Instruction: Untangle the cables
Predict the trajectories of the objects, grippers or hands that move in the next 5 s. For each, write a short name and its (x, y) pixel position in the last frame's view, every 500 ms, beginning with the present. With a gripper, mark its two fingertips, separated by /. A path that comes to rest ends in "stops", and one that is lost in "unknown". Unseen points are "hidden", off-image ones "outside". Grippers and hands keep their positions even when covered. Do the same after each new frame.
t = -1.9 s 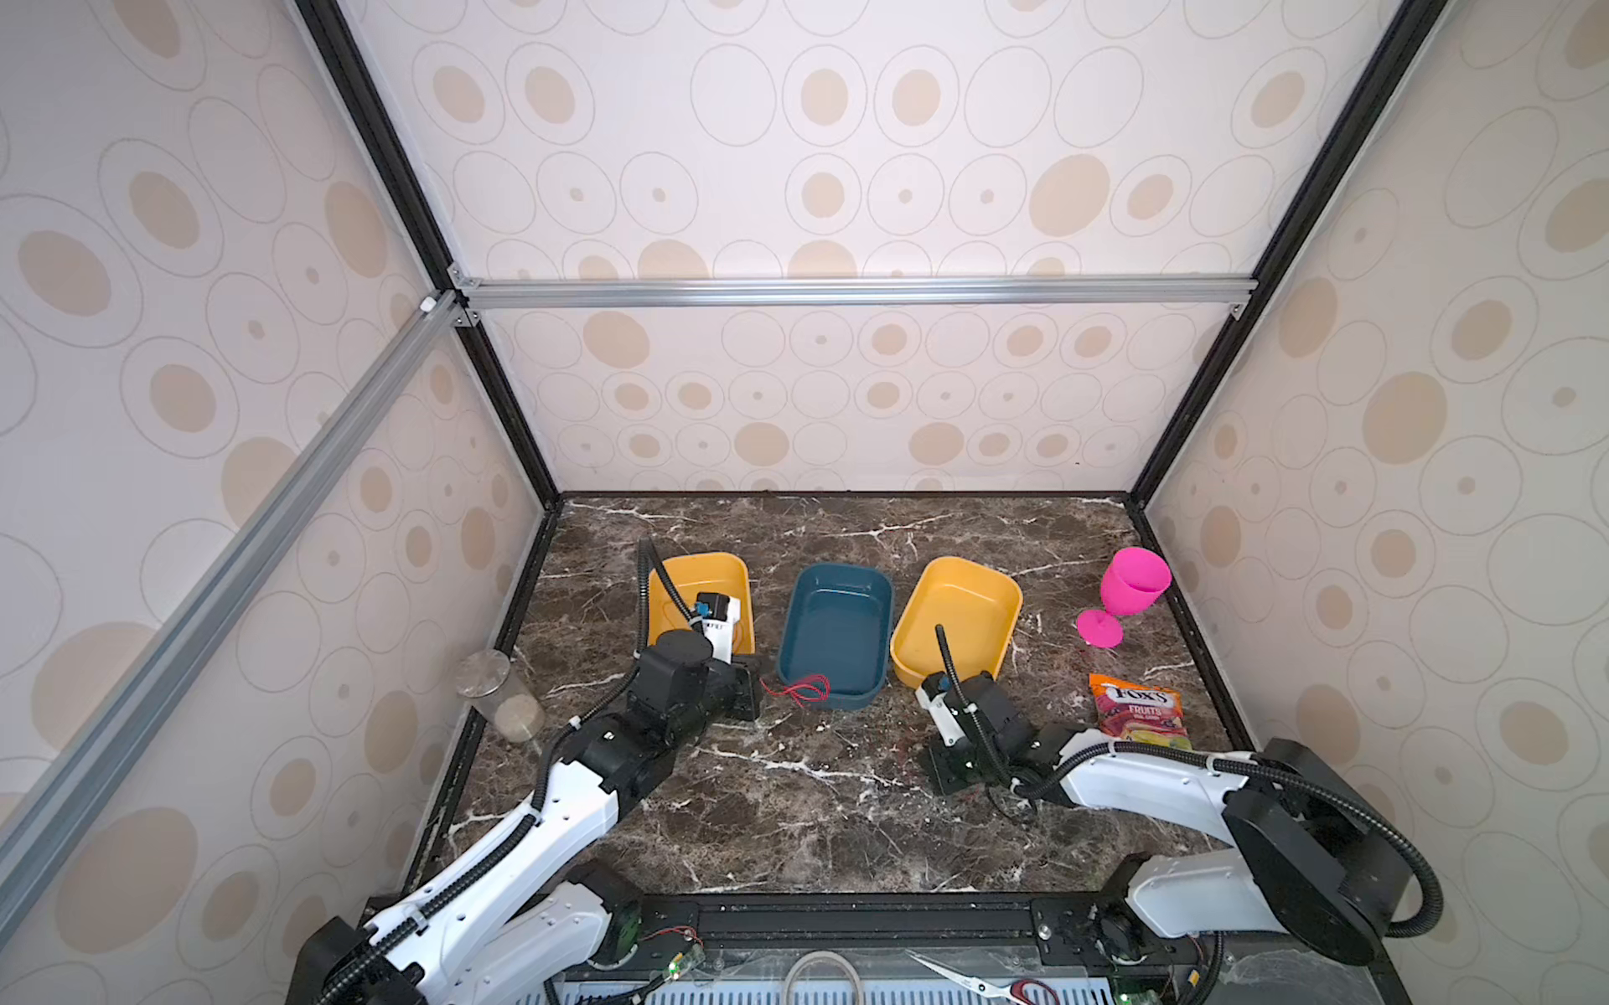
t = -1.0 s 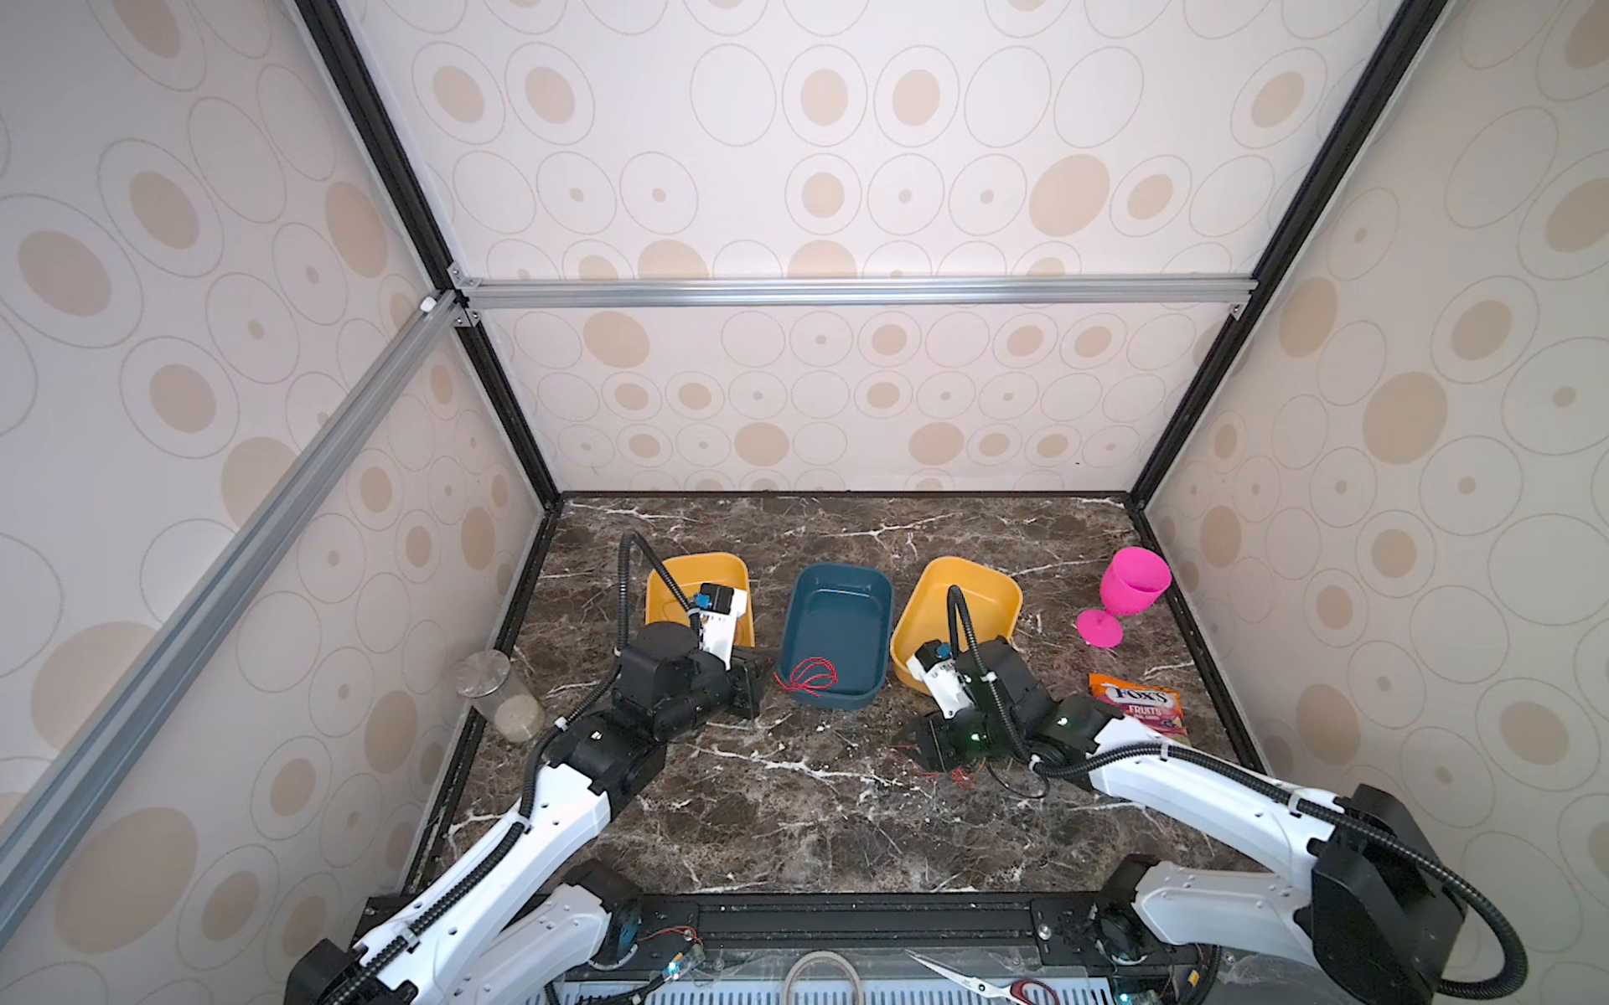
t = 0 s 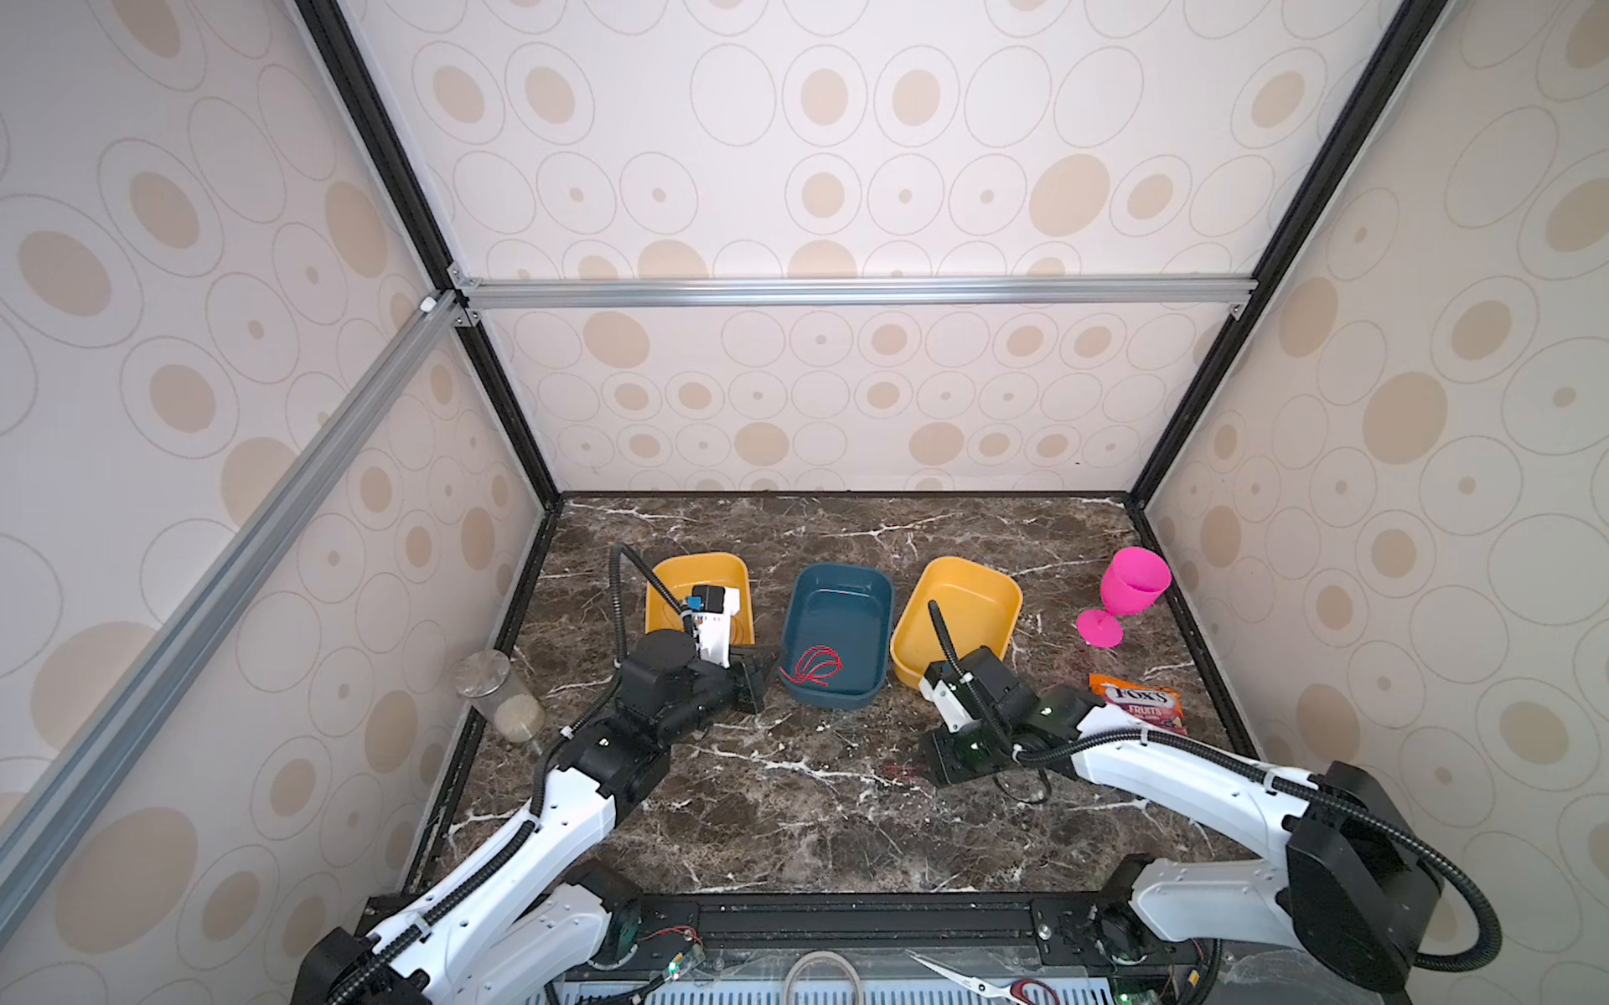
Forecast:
red cable: (814, 666) (818, 672) (830, 682) (846, 683) (853, 684) (854, 690) (852, 699) (851, 706) (853, 702) (842, 683) (842, 656)
robot's left gripper: (784, 650)/(784, 650) (789, 662)/(789, 662) (802, 672)/(802, 672) (818, 670)/(818, 670) (822, 672)/(822, 672) (822, 674)/(822, 674) (800, 672)/(800, 672) (735, 670)/(735, 670) (721, 670)/(721, 670) (757, 651)/(757, 651) (799, 614)/(800, 614)
robot's right gripper: (915, 768)/(939, 762) (944, 763)/(962, 757) (919, 753)/(938, 747) (868, 731)/(882, 722) (850, 713)/(863, 699) (849, 705)/(851, 703) (881, 709)/(881, 709) (925, 736)/(926, 735) (935, 737)/(936, 737) (906, 736)/(906, 736) (892, 738)/(892, 738)

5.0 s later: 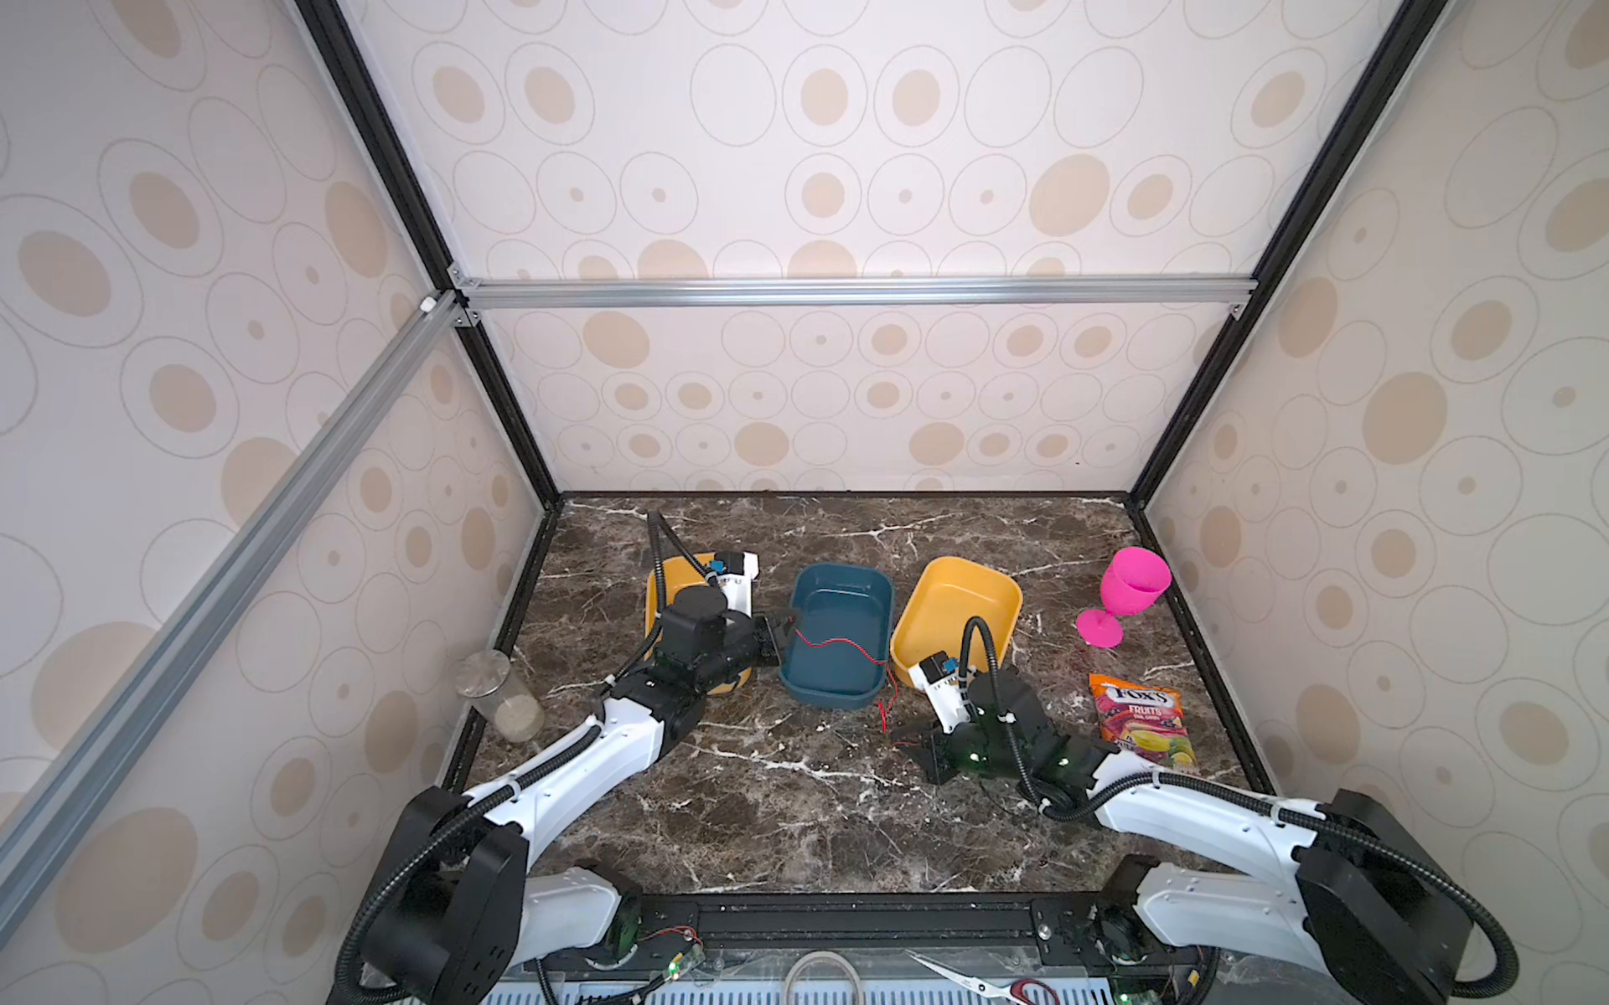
red cable: (842, 656) (832, 585) (837, 590) (843, 611) (847, 636) stops
robot's left gripper: (799, 614)/(800, 614) (811, 573)/(811, 573) (812, 567)/(812, 567) (816, 584)/(816, 584) (833, 613)/(834, 613) (811, 610)/(840, 612) (847, 654)/(872, 662) (903, 726)/(919, 744) (918, 752)/(929, 767) (923, 756)/(923, 756) (908, 748)/(908, 748)
robot's right gripper: (892, 738)/(892, 738) (887, 720)/(899, 713) (903, 721)/(916, 714) (916, 734)/(931, 727) (919, 739)/(935, 733) (921, 740)/(937, 734) (929, 733)/(939, 730) (920, 734)/(929, 732) (913, 734)/(921, 733) (912, 733)/(922, 731) (937, 724)/(956, 721)

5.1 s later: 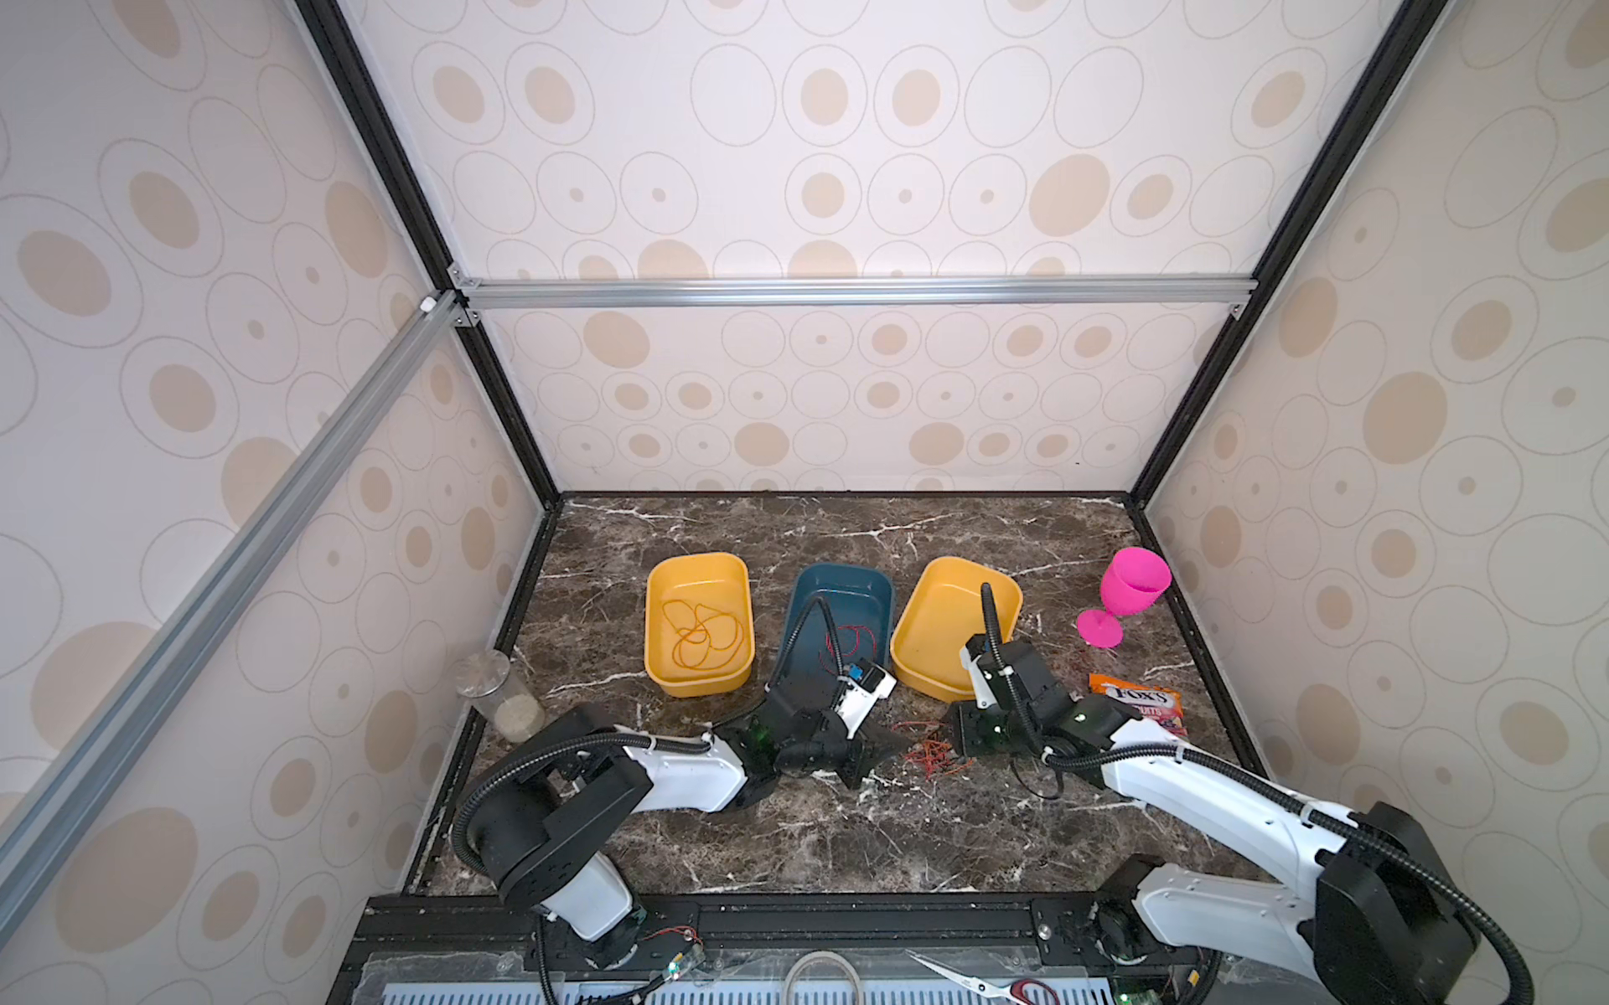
red cable: (928, 754) (919, 746) (892, 719) (830, 657) (769, 637) (768, 632) (774, 613) (782, 592) (811, 601) (836, 605) (846, 608)
orange cable: (933, 759) (930, 755) (934, 753) (953, 760) (976, 765) (955, 776) (934, 784) stops
black cable: (940, 754) (935, 750) (939, 748) (957, 755) (979, 760) (959, 768) (938, 774) stops
robot's left gripper: (904, 745)/(904, 745) (897, 733)/(897, 733) (874, 706)/(874, 706) (803, 650)/(803, 650) (731, 622)/(731, 622) (725, 621)/(725, 621) (726, 569)/(726, 569) (762, 581)/(762, 581) (795, 591)/(795, 591) (825, 563)/(825, 563) (828, 593)/(842, 595)
robot's right gripper: (942, 725)/(964, 723) (939, 730)/(965, 728) (952, 743)/(971, 742) (971, 756)/(977, 756) (994, 764)/(997, 764) (976, 769)/(979, 770) (934, 765)/(960, 764) (924, 732)/(955, 728) (921, 727)/(952, 722) (925, 726)/(957, 722) (934, 736)/(966, 732)

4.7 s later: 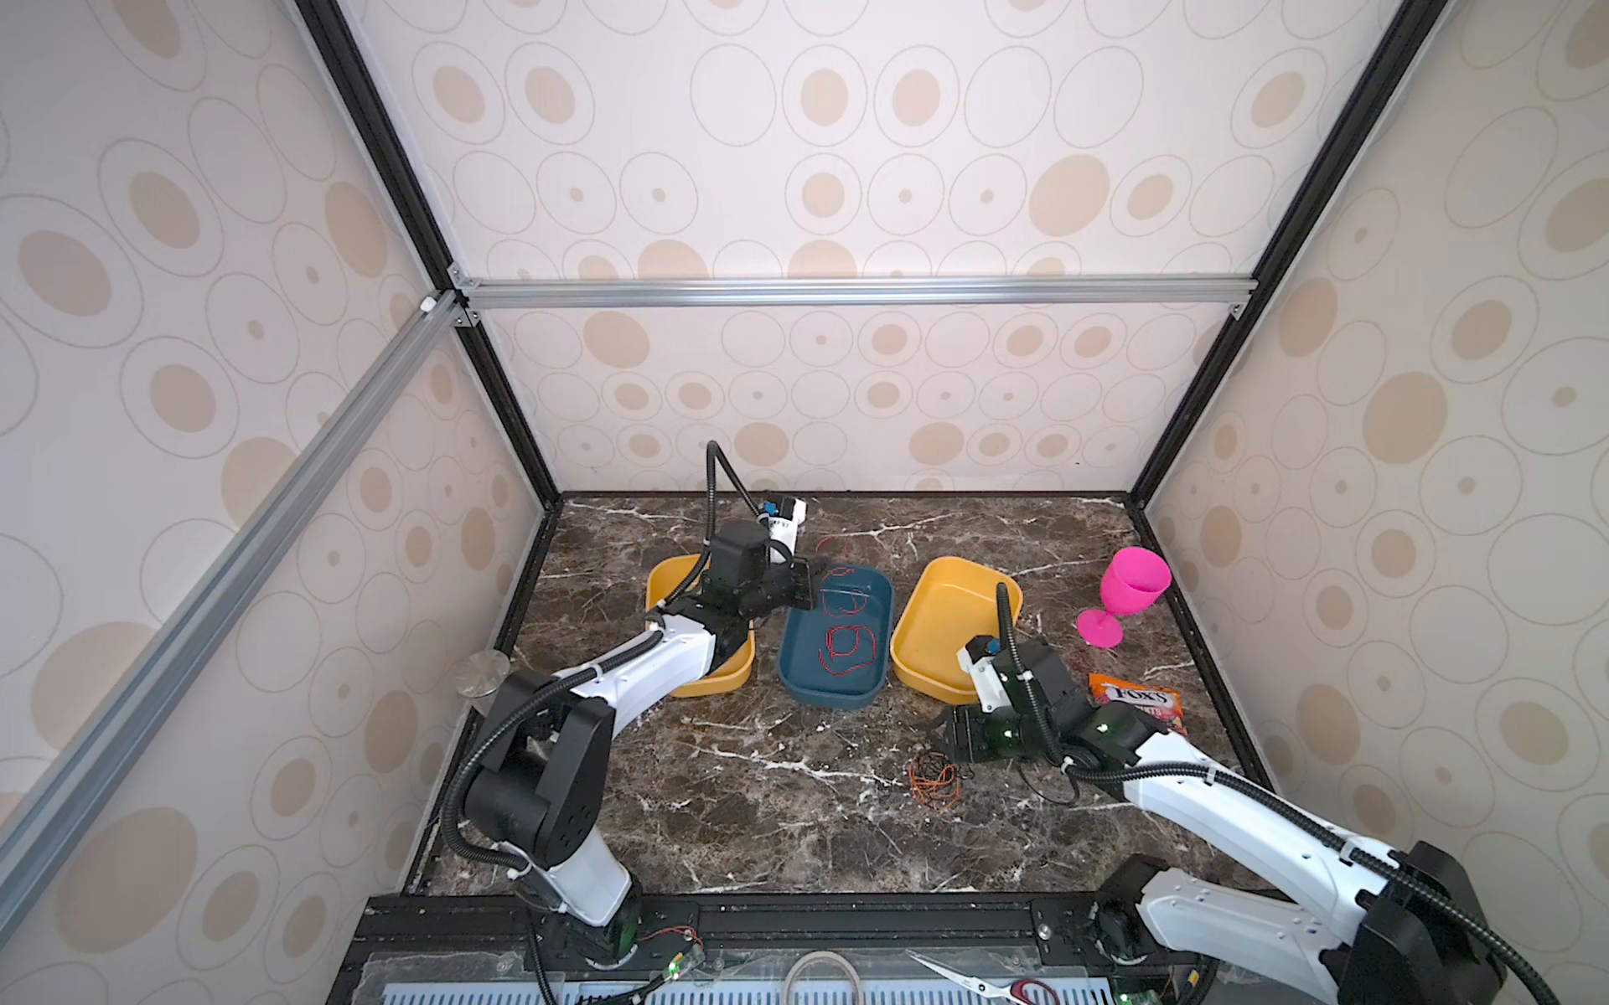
orange cable: (933, 784) (933, 784) (933, 784) (933, 784) (915, 779) (898, 774) (896, 773) (894, 772) stops
robot's left gripper: (831, 562)/(831, 562) (821, 590)/(845, 592) (811, 616)/(841, 622) (826, 684)/(853, 695) (843, 712)/(867, 724) (869, 741)/(887, 752) (877, 766)/(889, 773) (885, 768)/(885, 768) (880, 766)/(880, 766) (864, 752)/(864, 752) (862, 751)/(862, 751)
robot's right gripper: (929, 731)/(961, 727) (935, 737)/(967, 733) (940, 735)/(974, 733) (929, 755)/(963, 754) (925, 765)/(928, 765) (910, 755)/(911, 754) (904, 754)/(905, 754) (895, 760)/(906, 757) (922, 766)/(939, 763) (978, 760)/(999, 760) (969, 742)/(998, 741)

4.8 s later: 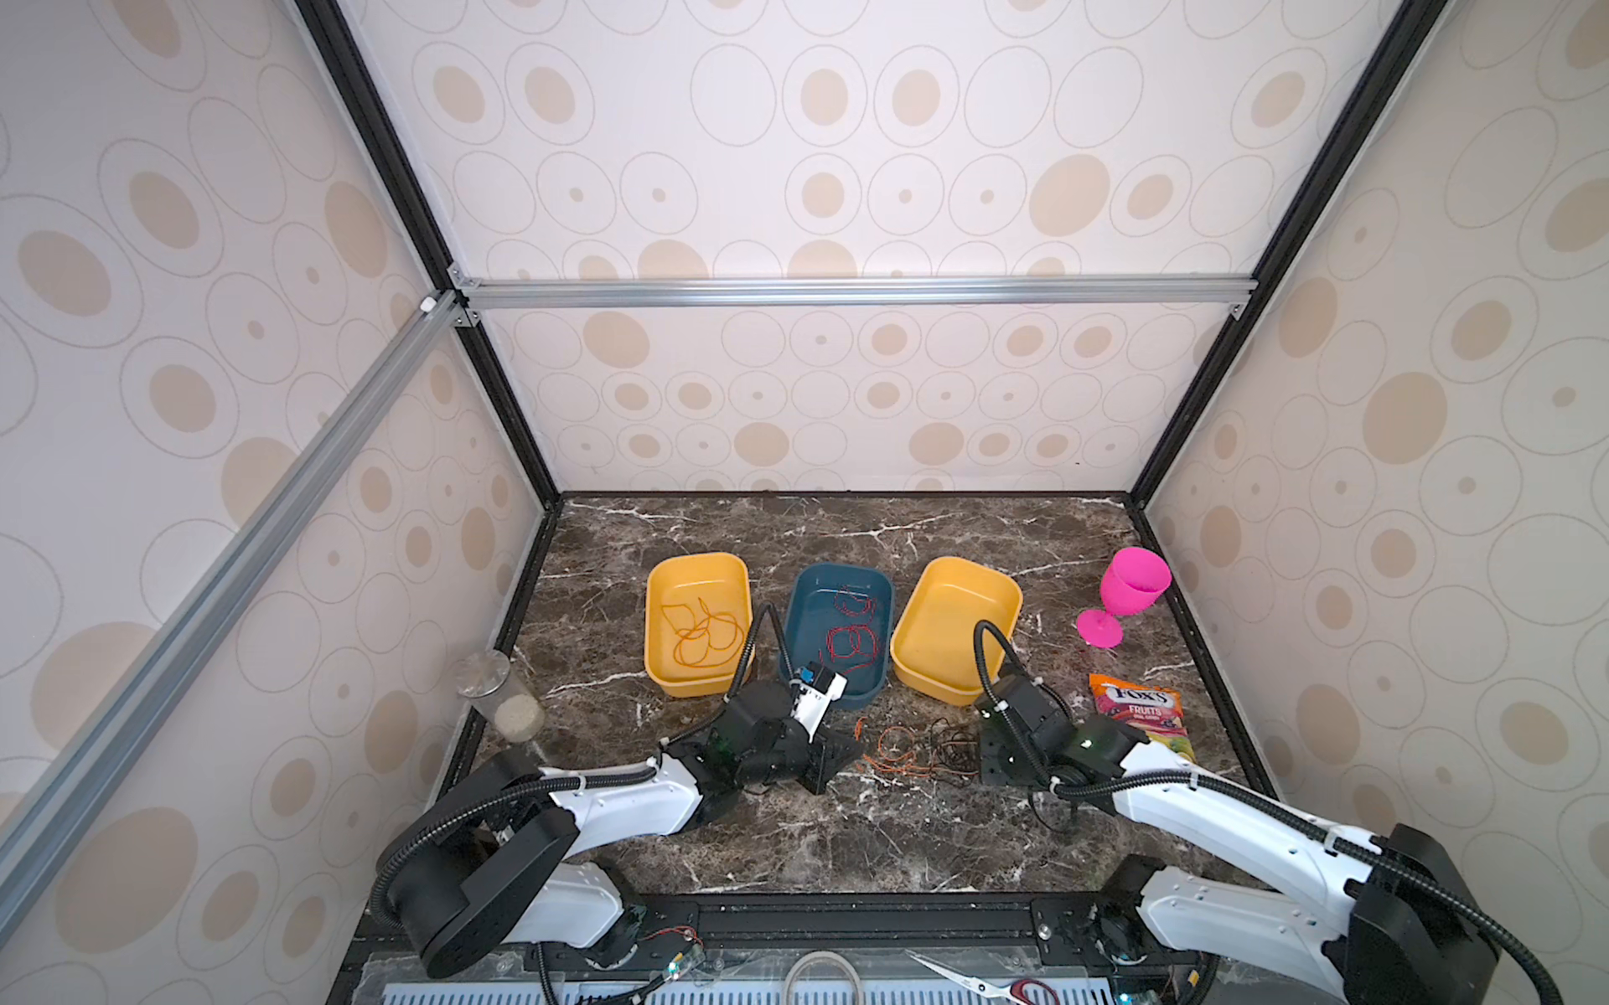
black cable: (940, 754) (923, 758) (906, 763) (893, 766) (897, 766) (901, 767) (894, 771) (897, 767) stops
robot's right gripper: (978, 752)/(1007, 753) (913, 738)/(938, 734) (873, 759)/(889, 756) (886, 779)/(903, 776) (892, 780)/(906, 777) (890, 773)/(912, 767) (887, 793)/(889, 791) (891, 753)/(892, 753) stops

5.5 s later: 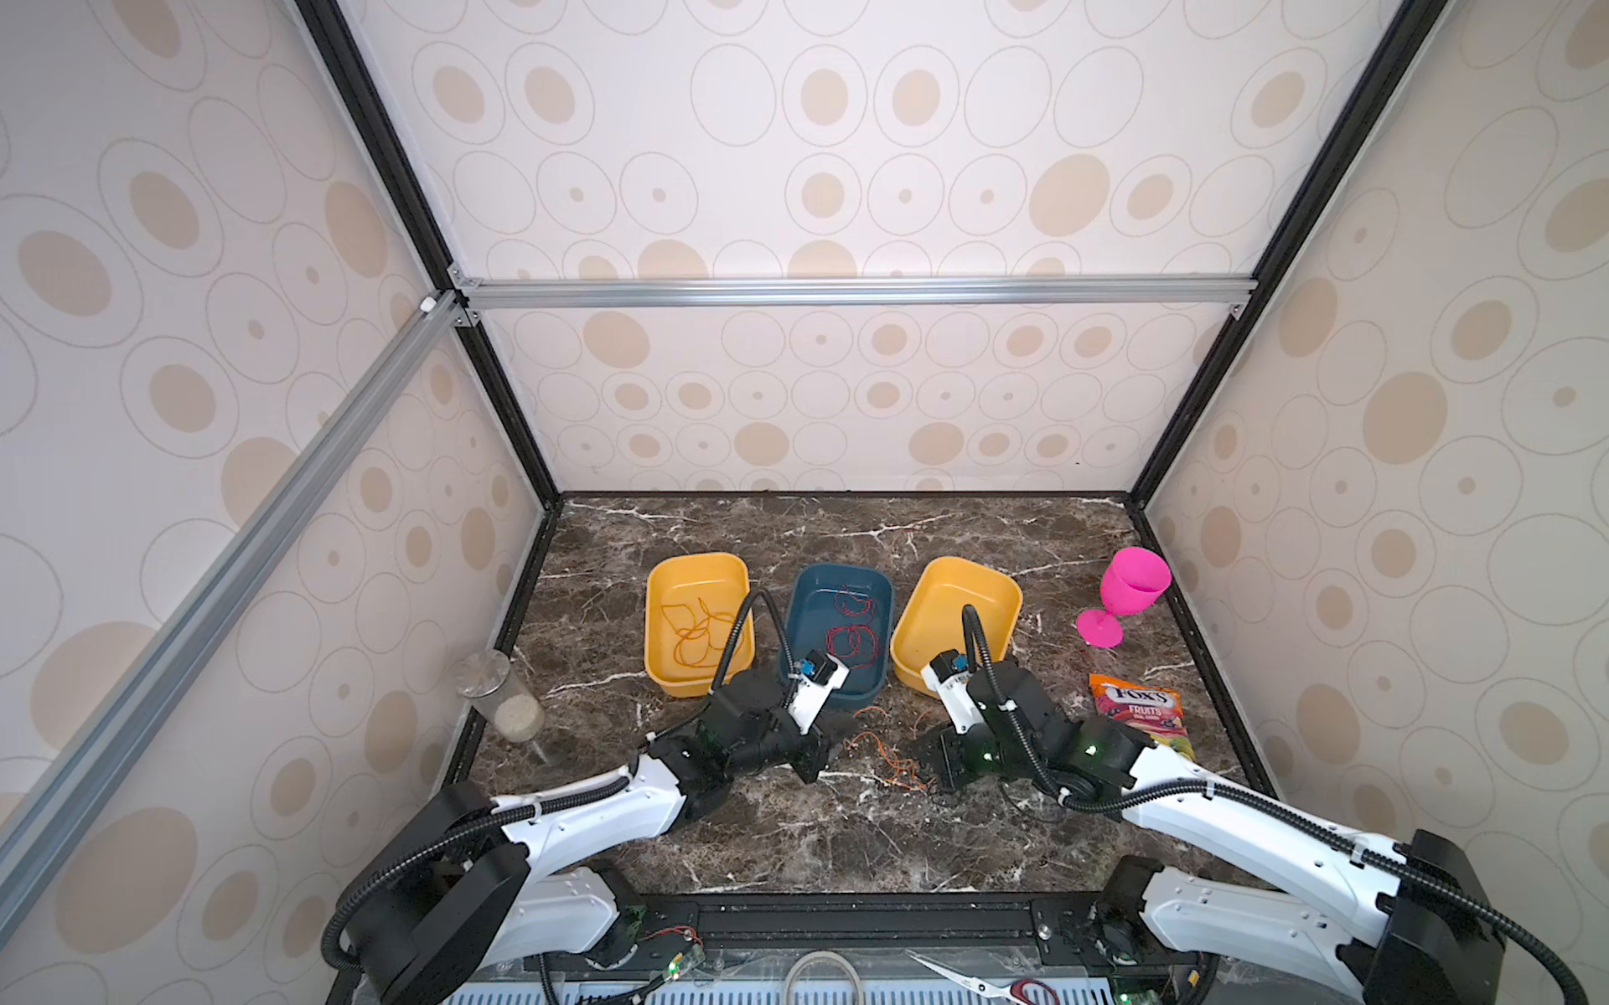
orange cable: (888, 759) (874, 735) (833, 705) (790, 685) (759, 667) (708, 640) stops
robot's left gripper: (856, 725)/(856, 725) (827, 683)/(827, 683) (748, 627)/(748, 627) (670, 615)/(670, 615) (685, 626)/(685, 626) (684, 639)/(684, 639) (686, 659)/(686, 659) (673, 708)/(697, 694) (782, 729)/(810, 726) (818, 746)/(849, 745) (830, 726)/(837, 726)
robot's right gripper: (916, 747)/(916, 747) (954, 744)/(954, 744) (992, 740)/(992, 740) (1048, 747)/(1049, 747) (1010, 753)/(1026, 755) (969, 738)/(1001, 735) (918, 756)/(949, 748) (910, 750)/(943, 740) (914, 741)/(947, 732) (916, 737)/(949, 729) (927, 743)/(961, 733)

